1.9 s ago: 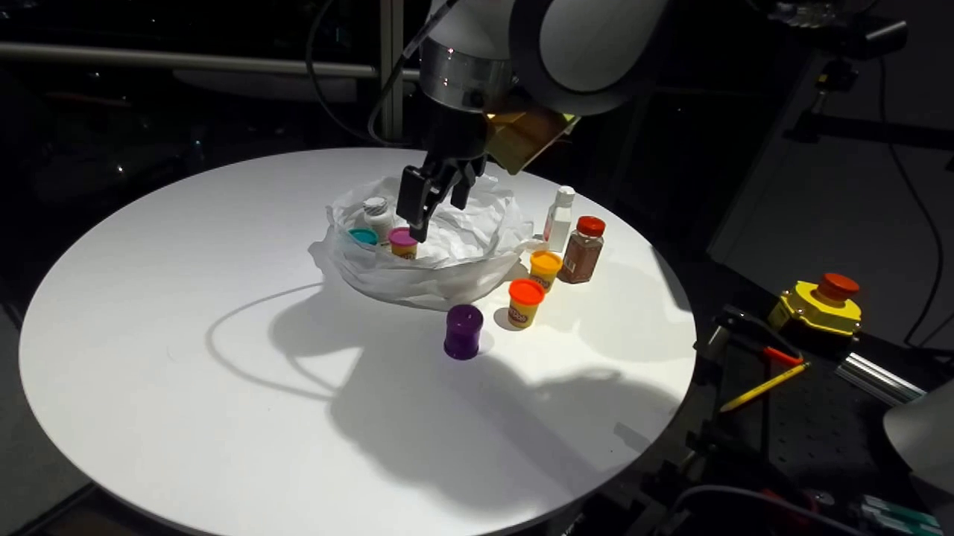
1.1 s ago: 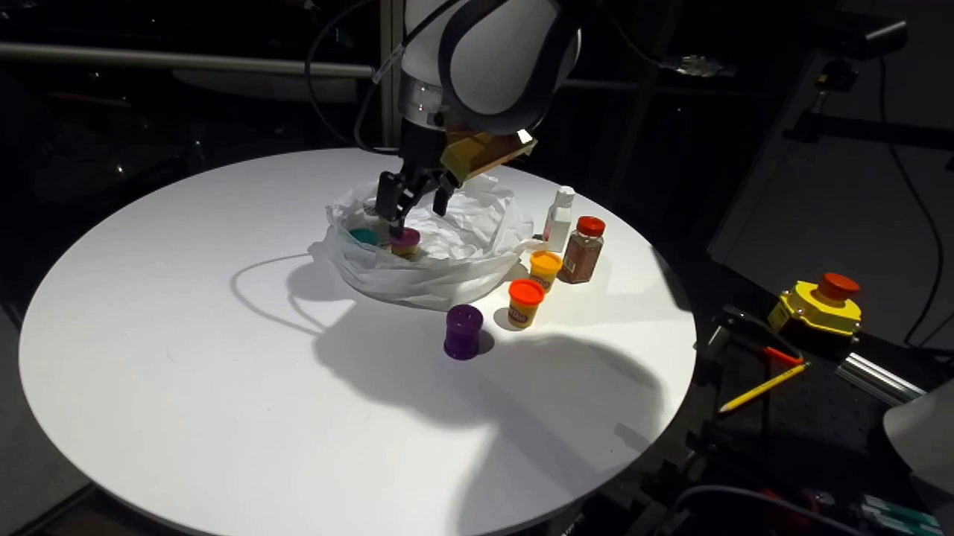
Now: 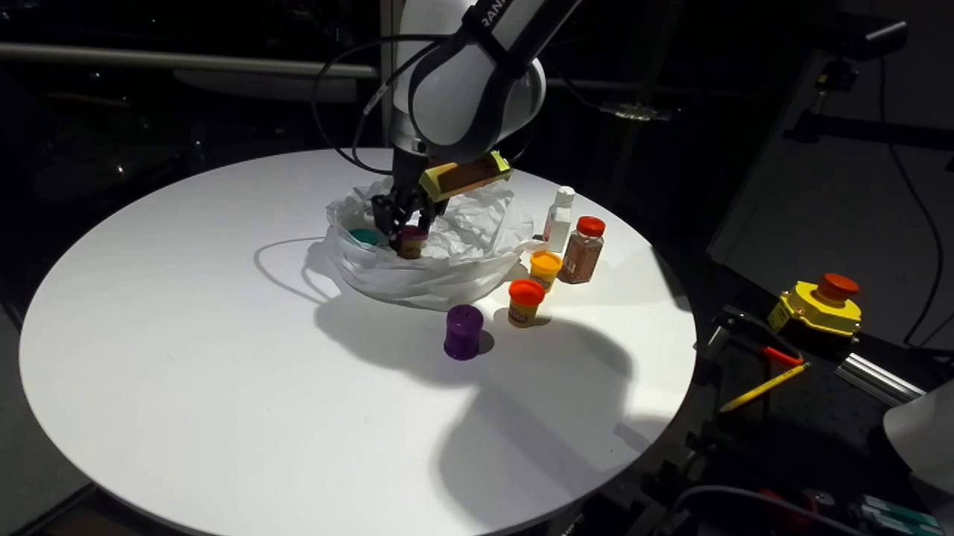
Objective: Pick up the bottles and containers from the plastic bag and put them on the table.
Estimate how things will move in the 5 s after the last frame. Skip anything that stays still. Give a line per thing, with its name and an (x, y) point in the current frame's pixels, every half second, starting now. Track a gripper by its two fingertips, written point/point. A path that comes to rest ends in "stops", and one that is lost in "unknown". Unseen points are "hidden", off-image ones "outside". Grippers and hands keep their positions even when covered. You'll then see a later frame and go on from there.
Play-Doh tub with magenta lid: (410, 243) (415, 223) (422, 216) (438, 302) (417, 332) (408, 337) stops
gripper: (421, 236)/(394, 247) (421, 216)/(399, 224) (429, 211)/(404, 223) (439, 295)/(421, 318) (412, 323)/(395, 349) (412, 304)/(385, 345) (413, 244)/(373, 286) (439, 225)/(399, 267) (440, 227)/(401, 269) (426, 197)/(385, 234) (411, 197)/(370, 228)

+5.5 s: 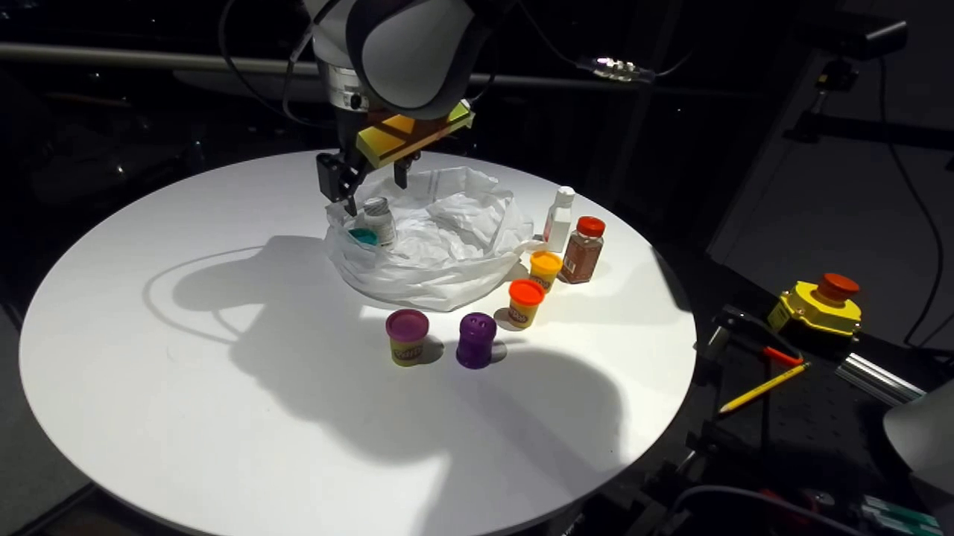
white pill bottle: (379, 222) (379, 222) (380, 222) (380, 222) (381, 222) (362, 203) (338, 190) (333, 266) (324, 301) (299, 318) (298, 316)
gripper: (399, 185)/(353, 211) (402, 184)/(355, 207) (408, 191)/(361, 211) (400, 202)/(366, 216) (392, 205)/(370, 214) (373, 193)/(348, 203) (347, 164)/(315, 177) (349, 247)/(318, 264) (338, 279)/(308, 297) (318, 294)/(280, 317) (341, 231)/(269, 267)

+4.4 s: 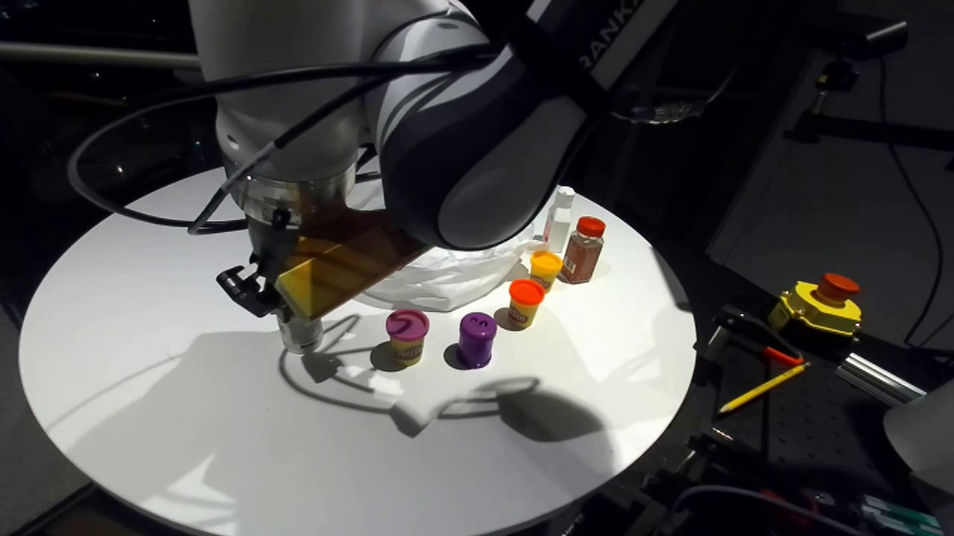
Play-Doh tub with teal lid: hidden (371, 235) (371, 235) (371, 235) (371, 235) (371, 235) (371, 235) (372, 235) (374, 235) (385, 233) (391, 228)
gripper: (315, 295)/(282, 315) (334, 248)/(265, 286) (379, 203)/(313, 227) (419, 214)/(359, 223) (429, 215)/(372, 221) (418, 225)/(362, 229) (407, 229)/(352, 230) (403, 230)/(349, 229) (402, 236)/(360, 234) (396, 240)/(374, 238) (403, 226)/(381, 226)

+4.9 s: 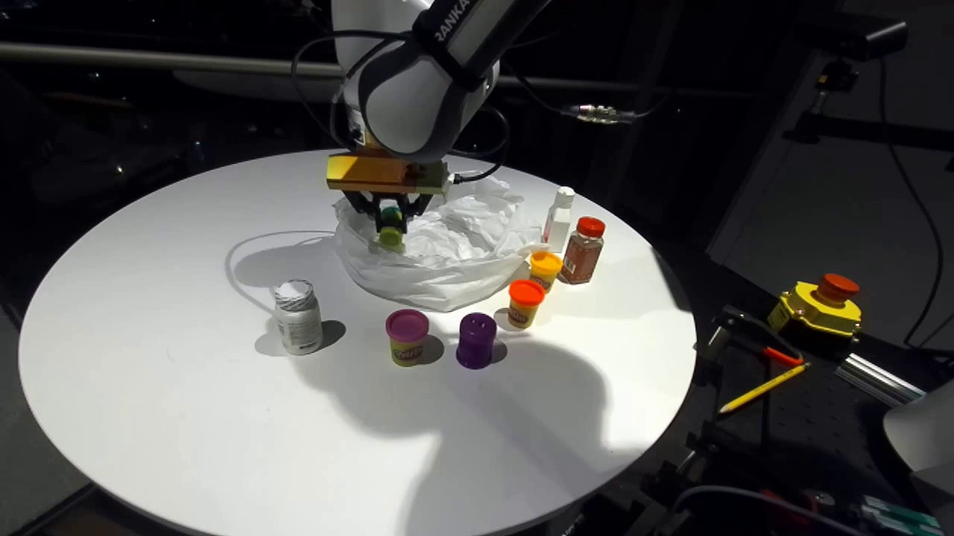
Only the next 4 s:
Play-Doh tub with teal lid: (391, 228) hidden hidden hidden (355, 299) (342, 298) (335, 298) stops
gripper: (403, 228)/(381, 228) (396, 214)/(370, 220) (361, 211)/(331, 224) (379, 258)/(353, 274) (374, 288)/(349, 306) (363, 258)/(319, 286) (390, 198)/(330, 246) (408, 81)/(356, 141) (410, 32)/(362, 94)

